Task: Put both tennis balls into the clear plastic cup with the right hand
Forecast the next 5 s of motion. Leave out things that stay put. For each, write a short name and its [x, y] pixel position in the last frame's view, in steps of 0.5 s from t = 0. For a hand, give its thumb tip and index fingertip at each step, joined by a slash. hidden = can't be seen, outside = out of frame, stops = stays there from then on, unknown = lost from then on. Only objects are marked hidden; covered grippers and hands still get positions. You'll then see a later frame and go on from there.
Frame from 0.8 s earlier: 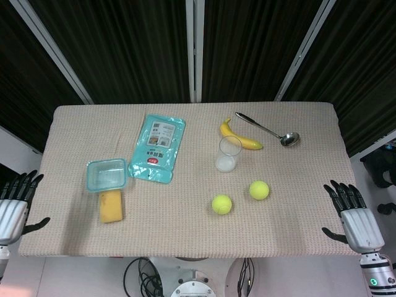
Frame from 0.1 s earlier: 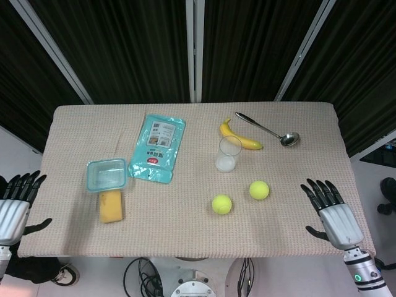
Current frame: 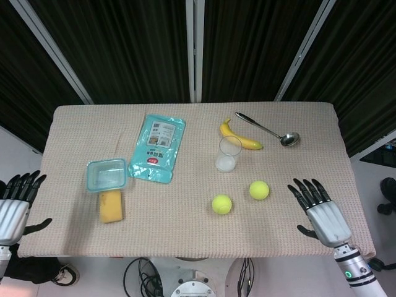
yellow tennis ball: [222, 204] [222, 204] [222, 204] [221, 203] [225, 179] [231, 146] [229, 154] [226, 159] stops
yellow tennis ball: [259, 190] [259, 190] [259, 190] [259, 190] [259, 190] [259, 190] [259, 190] [259, 190] [259, 190] [260, 192] [259, 178]
left robot hand: [51, 220]/[46, 176] [49, 219]/[42, 175] [45, 219]/[38, 174] [42, 221]/[33, 176] [41, 220]/[33, 176] [42, 218]/[34, 174] [42, 217]/[35, 173] [46, 218]/[39, 174] [47, 219]/[40, 175] [44, 221]/[36, 177] [44, 221]/[35, 177]
right robot hand: [298, 226]/[288, 186] [256, 223]/[234, 189] [235, 221]/[209, 193] [227, 216]/[208, 196] [227, 190]/[215, 172] [231, 158]/[223, 137] [234, 161]/[223, 126] [254, 183]/[243, 144] [266, 202]/[252, 166] [267, 205]/[254, 179] [264, 188]/[255, 166]

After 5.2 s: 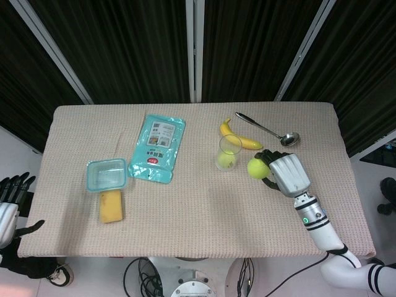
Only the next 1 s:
yellow tennis ball: [258, 168] [242, 141] [233, 144]
right robot hand: [262, 179]/[255, 156] [246, 152]/[239, 127] [239, 155]/[229, 125]

